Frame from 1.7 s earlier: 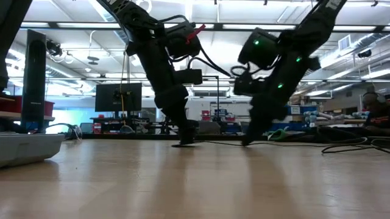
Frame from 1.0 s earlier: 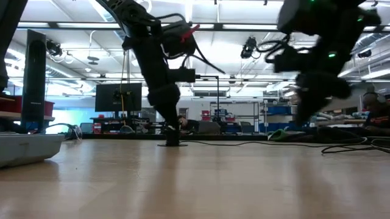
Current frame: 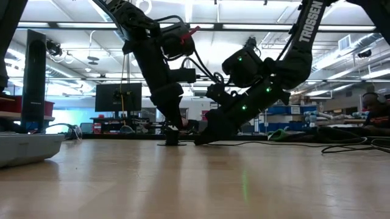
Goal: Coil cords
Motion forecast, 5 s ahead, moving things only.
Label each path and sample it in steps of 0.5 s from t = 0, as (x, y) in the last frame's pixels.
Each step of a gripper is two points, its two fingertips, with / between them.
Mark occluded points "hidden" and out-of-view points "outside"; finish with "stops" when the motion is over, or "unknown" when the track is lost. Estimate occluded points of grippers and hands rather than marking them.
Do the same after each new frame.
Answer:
black spool: (172, 136) (173, 134) (174, 132) (175, 130) (174, 129) (207, 130) (208, 130) (209, 130) (201, 129) (203, 129) (207, 130)
black cord: (311, 145) (311, 143) (311, 141) (311, 139) (315, 136) (320, 144) (320, 144) (320, 144) (318, 144) (308, 128) (301, 109)
robot's left gripper: (179, 126)/(180, 130) (176, 124)/(178, 128) (168, 131)/(170, 136) (170, 131)/(172, 135) (169, 130)/(171, 134) (155, 128)/(155, 133) (163, 126)/(164, 131) (170, 125)/(172, 128) stops
robot's right gripper: (198, 147)/(202, 145) (200, 148)/(201, 148) (201, 150)/(201, 150) (250, 135)/(250, 135) (296, 134)/(296, 134) (358, 131)/(358, 131) (268, 112)/(268, 112) (239, 120)/(241, 122) (225, 160)/(225, 158) (233, 115)/(233, 115) (223, 51)/(223, 51)

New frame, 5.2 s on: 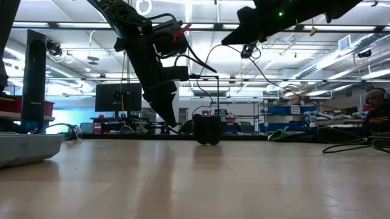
black spool: (208, 130) (208, 130) (193, 130) (194, 130) (194, 128) (194, 119) (189, 127) (187, 132) (186, 135) stops
black cord: (299, 102) (300, 116) (310, 148) stops
robot's left gripper: (172, 124)/(174, 127) (169, 123)/(171, 127) (146, 140)/(149, 145) (146, 137)/(148, 142) (146, 136)/(149, 141) (141, 138)/(144, 142) (134, 133)/(137, 135) (133, 135)/(136, 137) (134, 135)/(139, 135) (135, 134)/(139, 135) (144, 120)/(145, 117)
robot's right gripper: (223, 43)/(223, 43) (218, 63)/(218, 63) (198, 125)/(198, 125) (205, 111)/(208, 111) (206, 121)/(210, 120) (190, 113)/(191, 113) (178, 138)/(178, 138) (168, 117)/(170, 114) (184, 111)/(186, 110) (249, 112)/(249, 111) (281, 127)/(282, 127)

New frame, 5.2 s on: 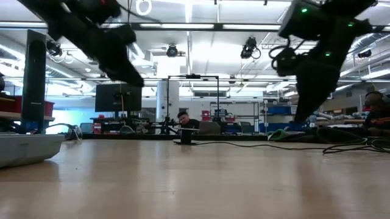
robot's left gripper: (144, 91)/(144, 87) (126, 74)/(121, 66) (104, 75)/(92, 65) (104, 63)/(94, 55) (105, 61)/(95, 52) stops
robot's right gripper: (294, 124)/(295, 124) (301, 111)/(301, 113) (297, 103)/(297, 105) (302, 96)/(302, 99) (312, 89)/(308, 92) (307, 77)/(303, 80) (308, 60)/(305, 63) (308, 78)/(305, 81) (308, 81)/(304, 83) (311, 115)/(307, 116) (309, 117)/(305, 118)

